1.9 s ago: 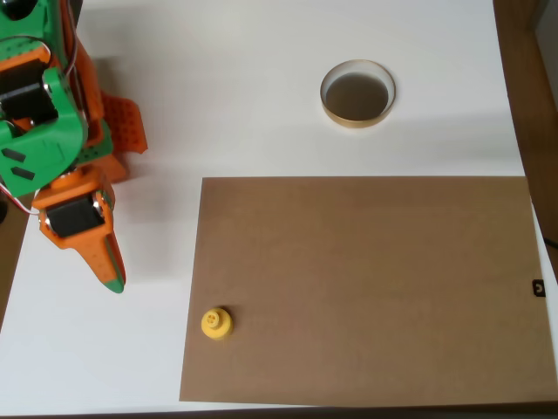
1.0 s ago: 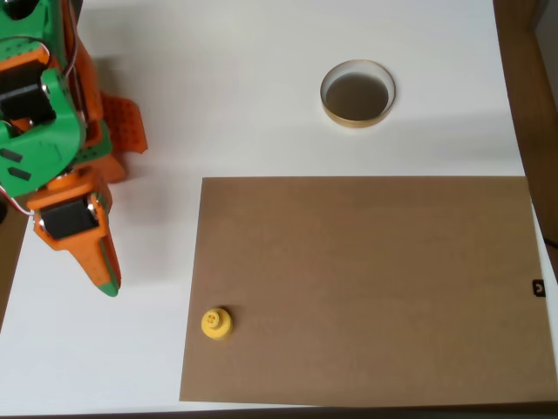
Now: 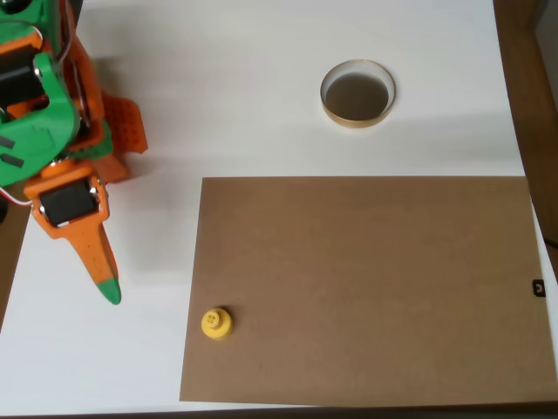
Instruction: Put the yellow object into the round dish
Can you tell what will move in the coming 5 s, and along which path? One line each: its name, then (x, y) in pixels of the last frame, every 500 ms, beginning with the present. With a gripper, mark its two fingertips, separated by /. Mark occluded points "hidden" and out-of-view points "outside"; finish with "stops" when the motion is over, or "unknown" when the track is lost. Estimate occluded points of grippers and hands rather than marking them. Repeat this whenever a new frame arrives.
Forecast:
gripper: (117, 291)/(118, 303) (136, 291)/(138, 307) (120, 297)/(120, 304) (124, 294)/(124, 294) (124, 295)/(124, 295) (127, 295)/(127, 295) (127, 295)/(127, 295) (146, 285)/(150, 298) (162, 280)/(175, 303) (179, 293)/(201, 325) (194, 299)/(226, 344)

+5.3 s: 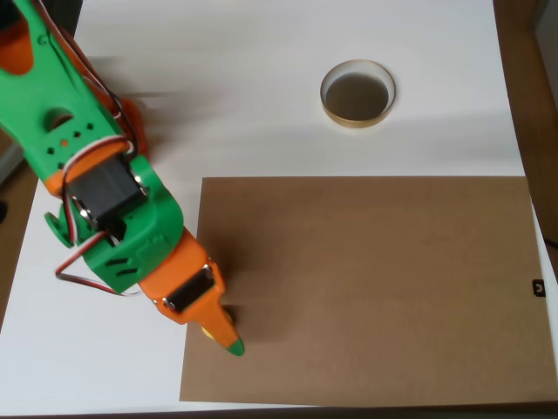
small yellow peg: (216, 323) (216, 323) hidden hidden (220, 294) (248, 230) (275, 150) (292, 100) (306, 78) (328, 68) (351, 58)
gripper: (201, 303)/(235, 348) (206, 307)/(237, 348) (208, 312)/(227, 338) (205, 315)/(215, 329) (216, 302)/(227, 314) (249, 236)/(264, 241) (277, 155)/(294, 153) (280, 106)/(297, 100) (295, 90)/(311, 83) (321, 80)/(337, 72) (345, 71)/(361, 63)

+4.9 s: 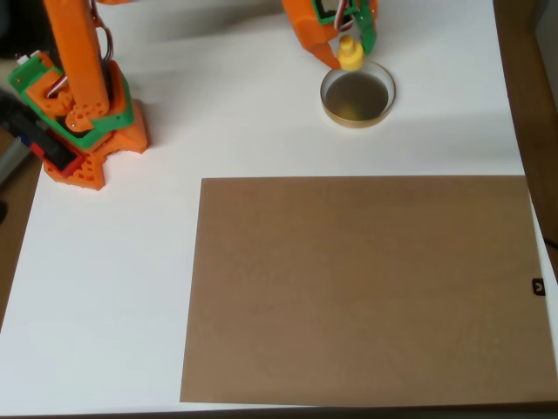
small yellow peg: (350, 53) (353, 76) (353, 81) (353, 92) stops
gripper: (343, 66)/(358, 58) (343, 87)/(359, 81) (342, 87)/(359, 81) (340, 89)/(377, 76) (329, 91)/(369, 73) (284, 145)/(330, 133) (212, 212)/(246, 218) (162, 284)/(176, 302) (139, 285)/(141, 300) (132, 290)/(132, 305) (123, 295)/(122, 306)

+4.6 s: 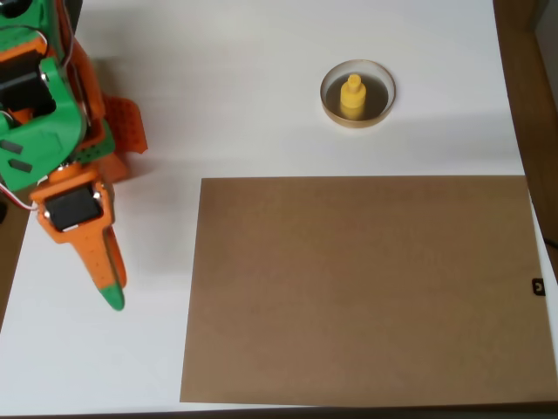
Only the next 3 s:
gripper: (127, 293)/(126, 308) (123, 295)/(122, 302) (121, 292)/(121, 292) stops

